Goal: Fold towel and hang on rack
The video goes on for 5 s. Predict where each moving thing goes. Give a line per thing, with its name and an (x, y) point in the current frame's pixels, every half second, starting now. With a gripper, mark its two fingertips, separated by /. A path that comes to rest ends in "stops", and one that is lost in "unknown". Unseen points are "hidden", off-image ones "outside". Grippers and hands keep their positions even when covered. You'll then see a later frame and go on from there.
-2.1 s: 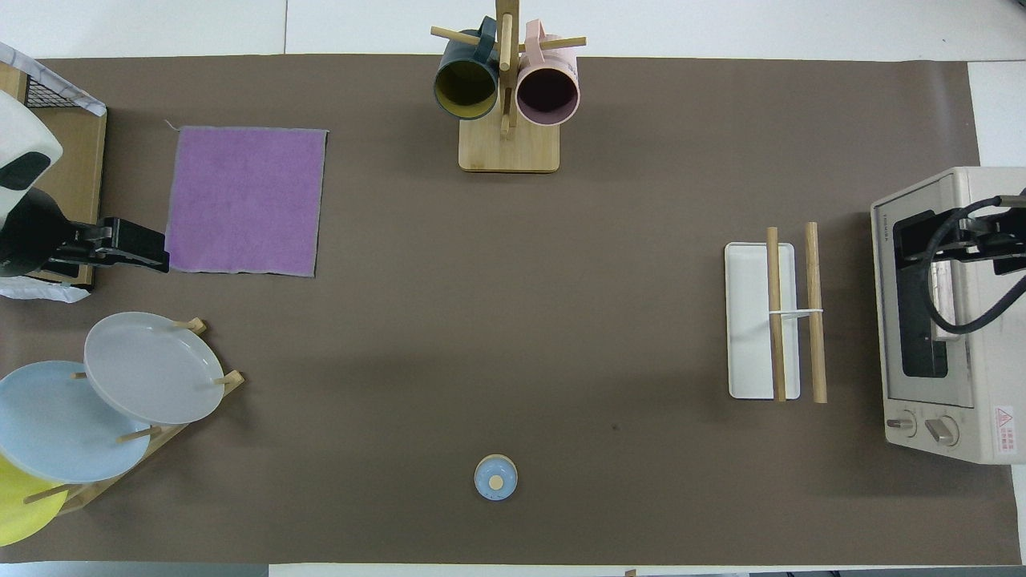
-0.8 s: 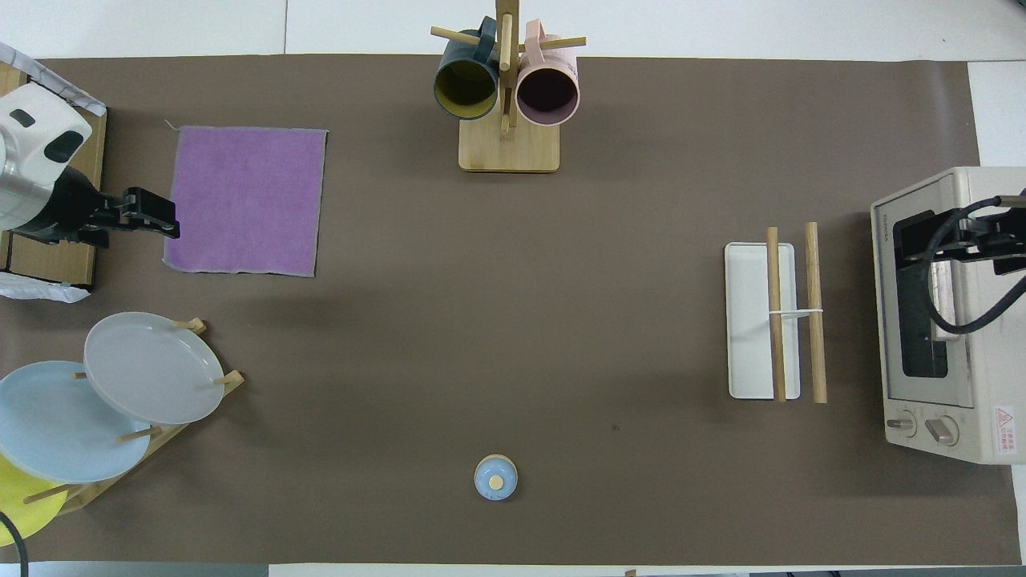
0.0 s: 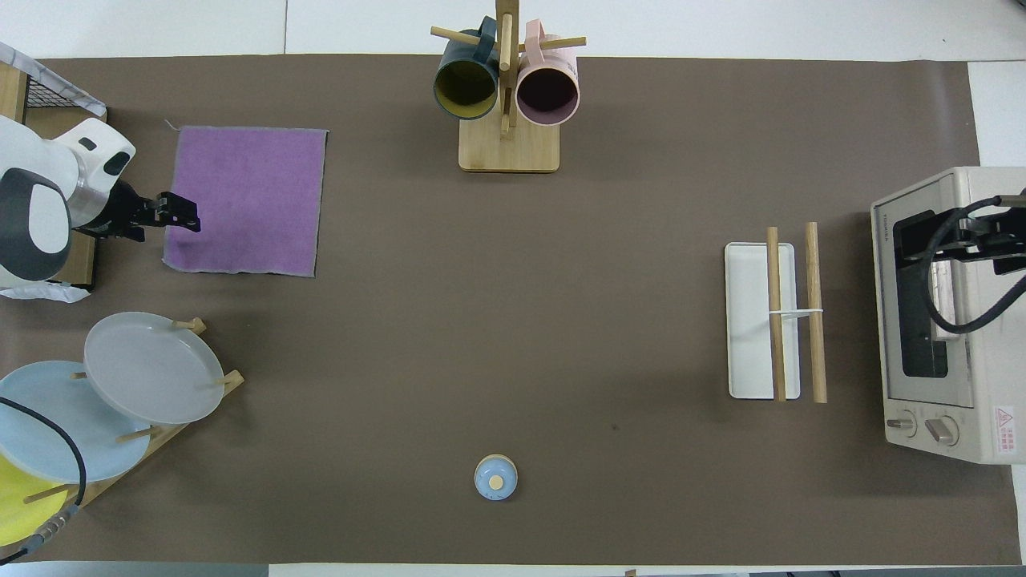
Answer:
purple and grey towel: (247, 200) (247, 200) (247, 200) (247, 200) (247, 200) (256, 196) (275, 198) (286, 203) stops
robot's left gripper: (192, 223)/(139, 233) (179, 240)/(139, 249) (166, 247)/(159, 249) (163, 248)/(162, 248) (163, 239)/(162, 239) (184, 214)/(183, 214) (263, 231)/(262, 231) (287, 254)/(280, 253) (262, 238)/(206, 234) (249, 235)/(198, 234) (271, 231)/(227, 231)

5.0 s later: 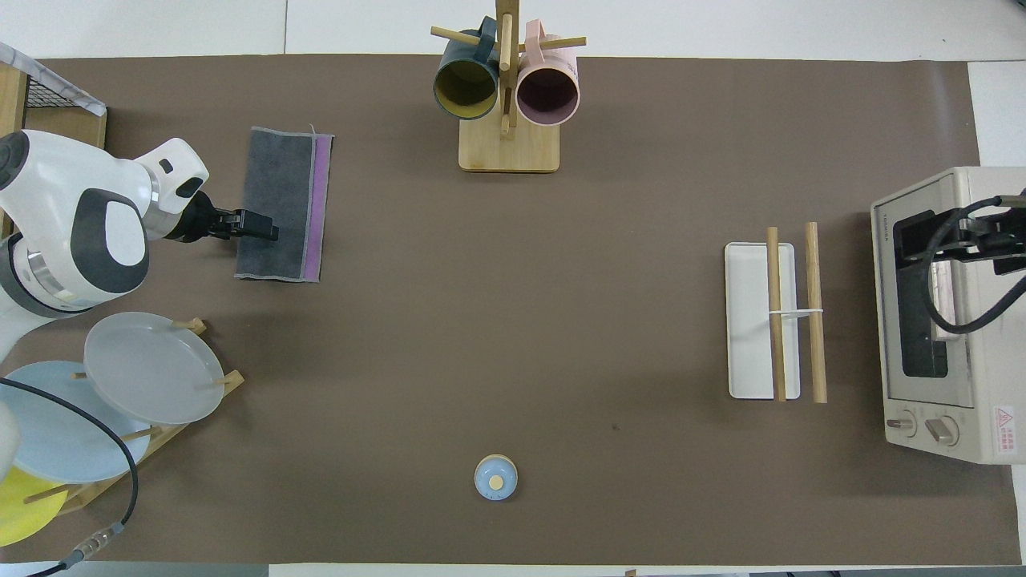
purple and grey towel: (285, 205) (285, 205) (285, 205) (285, 205) (285, 205) (281, 207) (278, 205) (273, 224) (345, 214) (451, 225) (504, 229)
robot's left gripper: (271, 231)/(227, 230) (270, 220)/(229, 217) (270, 227)/(231, 223) (268, 228)/(232, 225) (266, 233)/(241, 231) (255, 233)/(253, 233) (250, 228)/(248, 228) (260, 208)/(258, 209) (345, 193)/(344, 196) (440, 184)/(441, 187) (500, 190)/(502, 193)
robot's right gripper: (996, 264)/(902, 258) (996, 264)/(902, 258) (996, 264)/(902, 258) (996, 264)/(902, 258) (996, 264)/(902, 258) (997, 264)/(902, 258) (997, 264)/(902, 258) (997, 264)/(902, 258) (997, 264)/(902, 259) (937, 272)/(851, 273) (789, 308)/(715, 267)

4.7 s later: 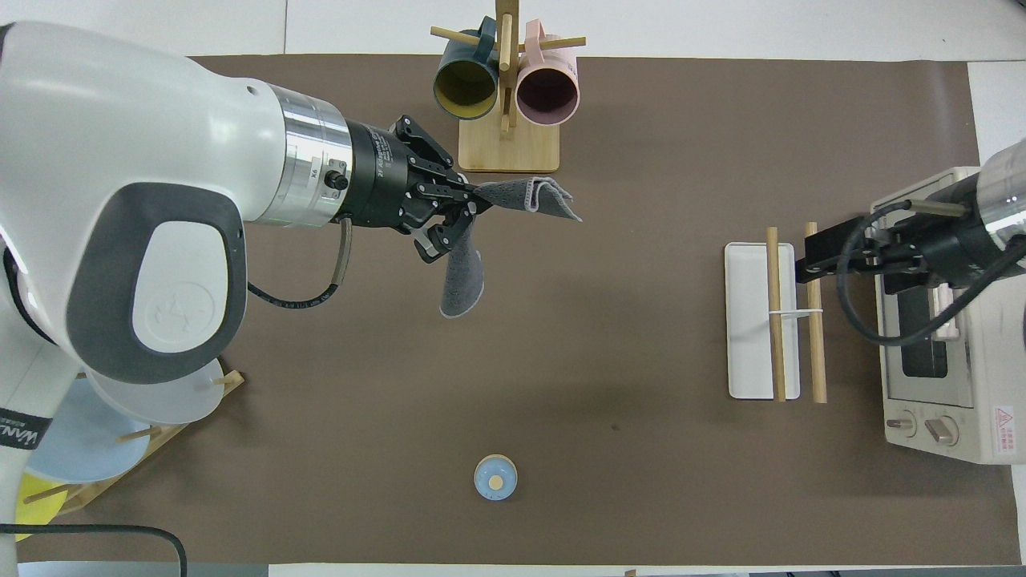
purple and grey towel: (489, 234) (511, 227) (526, 245) (539, 263) (542, 261) (541, 261) (539, 262) (539, 265) (560, 255) (609, 281) (680, 315)
robot's left gripper: (479, 197)/(480, 200) (508, 197)/(510, 200) (532, 233)/(533, 237) (534, 239)/(535, 242) (535, 237)/(537, 240) (534, 236)/(535, 240) (534, 238)/(536, 242) (538, 240)/(540, 244) (543, 239)/(556, 271) (460, 212)/(477, 297) (332, 196)/(322, 273)
robot's right gripper: (884, 283)/(801, 272) (767, 311)/(702, 255) (724, 285)/(684, 204) (651, 260)/(624, 172) (640, 270)/(612, 182) (607, 254)/(590, 192) (597, 246)/(582, 191) (572, 232)/(572, 230) (573, 233)/(572, 231) (609, 269)/(608, 268) (699, 304)/(697, 304)

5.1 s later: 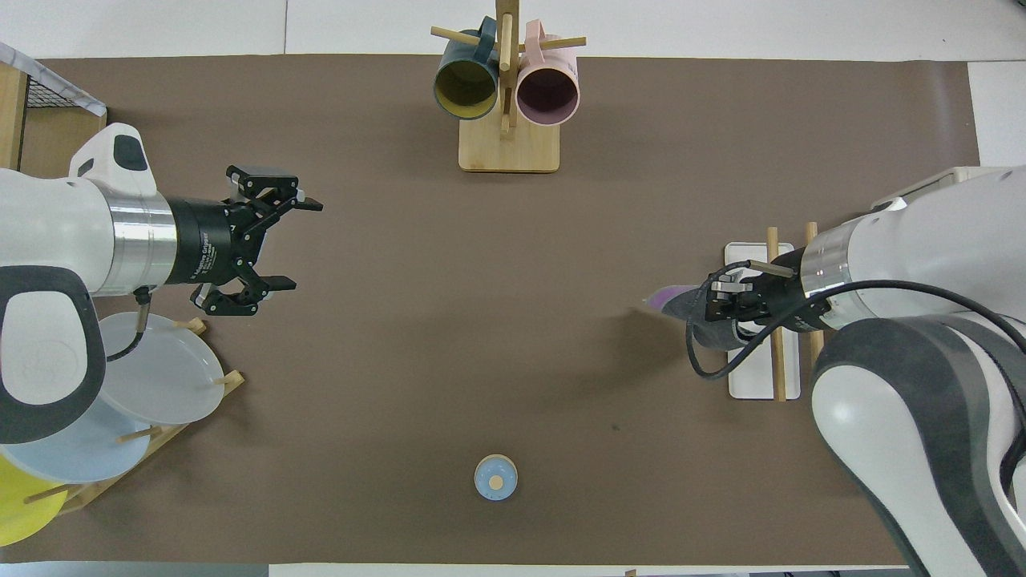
purple and grey towel: (702, 314) (758, 338) (787, 330) (804, 325) (808, 328) (811, 331) (797, 334) (786, 335) stops
robot's left gripper: (312, 205)/(289, 276) (228, 228)/(164, 267) (155, 240)/(67, 251) (156, 255)/(69, 256) (155, 255)/(68, 257) (154, 254)/(66, 255) (162, 253)/(77, 256) (159, 253)/(75, 256) (151, 252)/(65, 256) stops
robot's right gripper: (711, 311)/(709, 311) (788, 318)/(786, 318) (832, 316)/(830, 316) (858, 316)/(856, 317) (869, 324)/(868, 325) (872, 328)/(870, 328) (886, 327)/(861, 330) (931, 306)/(859, 316) (956, 301)/(878, 313) (974, 321)/(889, 330) (966, 305)/(879, 316)

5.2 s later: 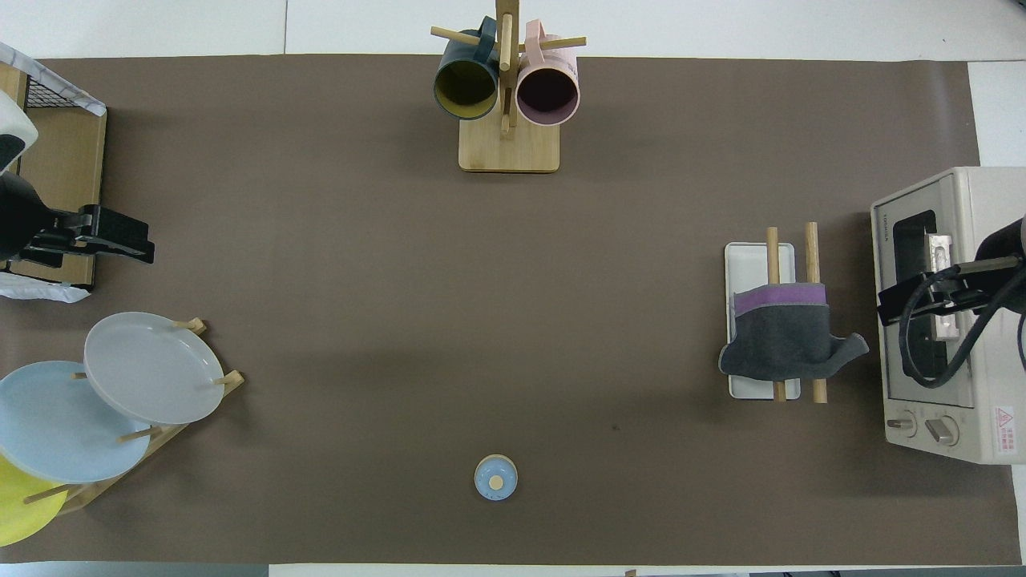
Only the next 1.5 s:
robot's right gripper: (972, 305)/(885, 315) (988, 306)/(900, 314) (986, 300)/(899, 308) (988, 292)/(900, 299)

